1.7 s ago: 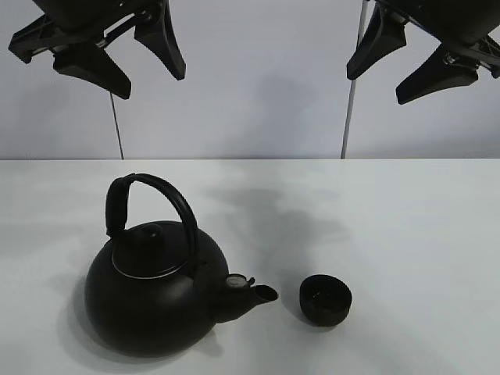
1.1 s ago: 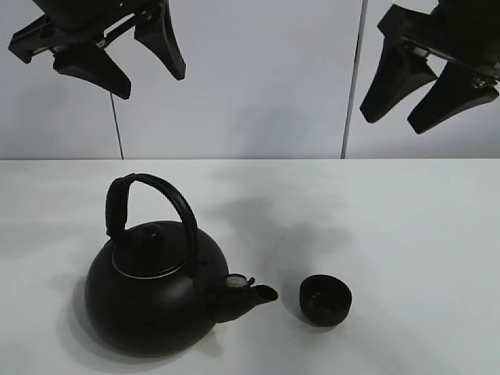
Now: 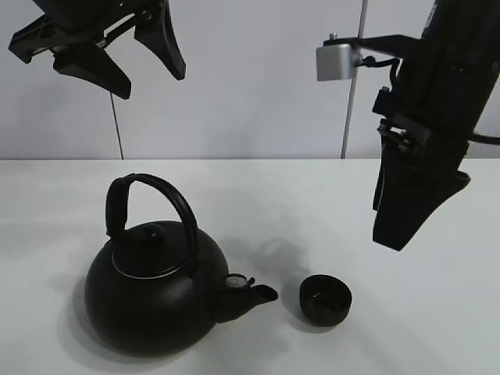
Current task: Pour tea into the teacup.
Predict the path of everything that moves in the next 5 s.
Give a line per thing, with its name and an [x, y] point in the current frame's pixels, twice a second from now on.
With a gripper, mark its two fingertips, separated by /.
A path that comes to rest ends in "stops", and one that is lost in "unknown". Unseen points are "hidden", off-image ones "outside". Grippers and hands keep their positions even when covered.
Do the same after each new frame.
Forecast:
small black teacup: [325, 300] [325, 300] [325, 300] [326, 300] [330, 300] [335, 298] [330, 298] [327, 297] stops
right gripper: [387, 245]/[385, 210] [363, 263]/[371, 226] [339, 280]/[357, 243] [320, 301]/[345, 262] [319, 329]/[345, 289] [312, 330]/[344, 292] [309, 321]/[343, 282] [309, 312]/[344, 274] [308, 303]/[346, 266] [307, 304]/[346, 267] [302, 306]/[341, 272]

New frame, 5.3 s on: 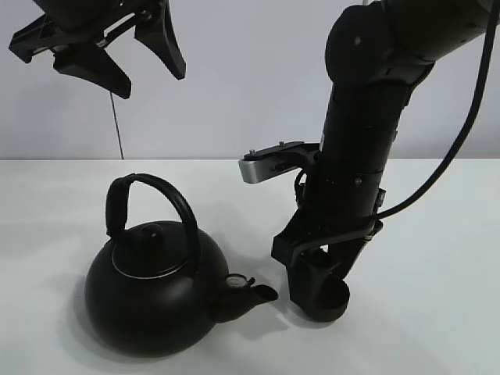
small black teacup: [323, 297] [323, 297] [322, 297] [315, 287] [291, 271] [272, 260] [269, 265] [266, 271] [264, 276] stops
right gripper: [299, 307]/[338, 275] [297, 310]/[336, 279] [299, 319]/[332, 289] [291, 308]/[326, 281] [266, 288]/[301, 272] [245, 272]/[282, 267] [245, 278]/[284, 272] [244, 284]/[285, 277] [244, 288]/[287, 281] [243, 285]/[291, 276] [240, 270]/[290, 263]

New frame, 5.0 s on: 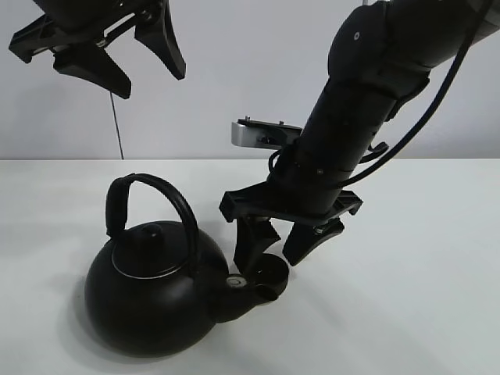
left gripper: [127, 97]/[181, 77] [127, 97]/[181, 77] [127, 97]/[181, 77] [127, 97]/[181, 77] [127, 97]/[181, 77] [127, 97]/[181, 77] [127, 97]/[181, 77] [127, 96]/[181, 77] [128, 94]/[182, 75] [131, 90]/[184, 70] [157, 43]/[213, 28]
right gripper: [241, 271]/[290, 263] [239, 263]/[289, 256] [245, 270]/[296, 261] [281, 225]/[330, 225] [334, 164]/[385, 172] [344, 157]/[396, 166] [347, 138]/[399, 148] stops

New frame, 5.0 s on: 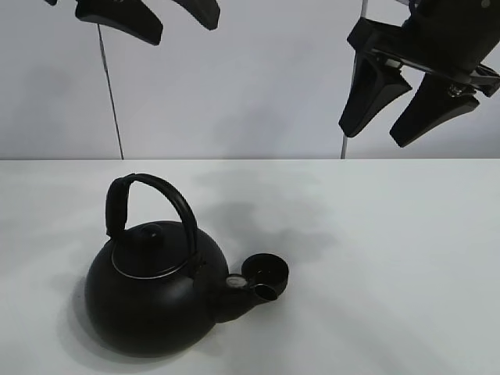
black teapot: [160, 277] [160, 277] [160, 277] [160, 277] [160, 277] [160, 277] [160, 277] [160, 277] [160, 273] [171, 245] [180, 199]
left gripper: [157, 43]/[213, 28] [108, 69]/[71, 46] [80, 132]/[23, 110] [112, 181]/[60, 156] [137, 207]/[88, 183] [149, 205]/[103, 183] [162, 203]/[118, 184] [153, 199]/[121, 185] [147, 194]/[131, 185] [158, 169]/[144, 160] [170, 128]/[157, 119]

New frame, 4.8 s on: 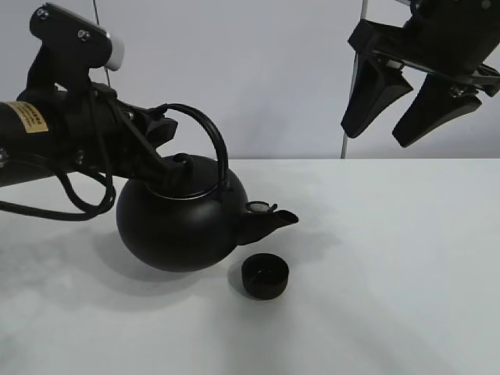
black teapot: [186, 202] [169, 195] [170, 193] [175, 191] [179, 188] [182, 191] [177, 201] [174, 194] [173, 200] [172, 207] [169, 208]
left gripper: [176, 129]/[162, 120] [158, 126]/[145, 117] [155, 126]/[143, 116] [158, 124]/[145, 115] [159, 122]/[145, 113] [162, 124]/[149, 115] [163, 135]/[151, 126] [159, 131]/[147, 122] [163, 135]/[152, 126] [167, 140]/[157, 130] [168, 141]/[158, 131]

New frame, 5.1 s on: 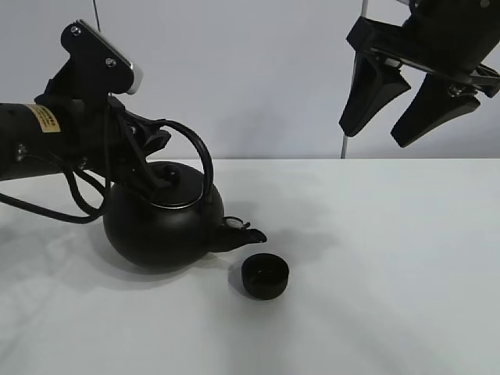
black teapot: [169, 208] [170, 209] [171, 207] [173, 205] [164, 218] [149, 240] [141, 252] [137, 257] stops
left gripper: [169, 141]/[159, 131] [172, 141]/[162, 132] [171, 140]/[160, 130] [169, 138]/[158, 129] [155, 150]/[143, 140] [134, 169]/[121, 160] [126, 179]/[112, 170] [124, 184]/[110, 175] [128, 185]/[112, 176] [120, 195]/[96, 182] [110, 159]/[73, 150]

